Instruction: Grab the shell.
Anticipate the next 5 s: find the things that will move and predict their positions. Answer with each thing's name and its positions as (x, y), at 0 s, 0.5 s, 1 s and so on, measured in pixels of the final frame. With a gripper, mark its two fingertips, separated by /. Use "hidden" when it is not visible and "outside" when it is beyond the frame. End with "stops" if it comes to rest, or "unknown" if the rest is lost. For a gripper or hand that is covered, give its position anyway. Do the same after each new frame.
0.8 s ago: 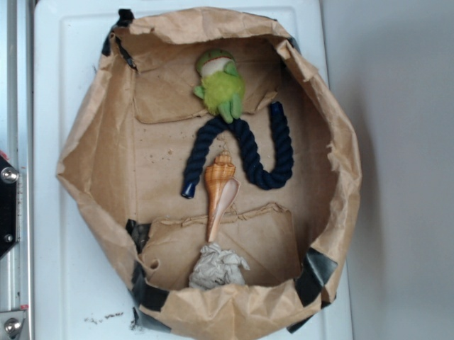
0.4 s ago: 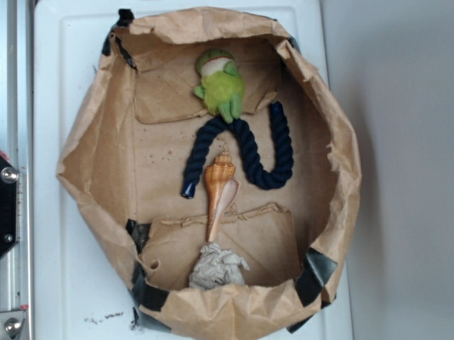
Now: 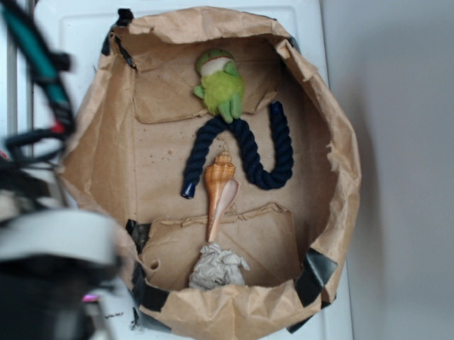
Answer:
orange spiral shell: (221, 190) (221, 190) (221, 190) (221, 190) (221, 190) (221, 190) (221, 190) hidden hidden (186, 184) hidden
dark blue rope: (243, 150) (243, 150) (243, 150) (243, 150) (243, 150) (243, 150) (243, 150) (243, 150) (243, 150) (233, 148) (236, 149)
black robot gripper: outside (231, 259)/(273, 290) (223, 263)/(266, 295) (225, 173)/(270, 205) (209, 154)/(255, 184) (192, 168)/(239, 195) (199, 172)/(244, 197) (201, 175)/(241, 197) (202, 177)/(238, 197) (170, 175)/(200, 192) (194, 179)/(224, 195)

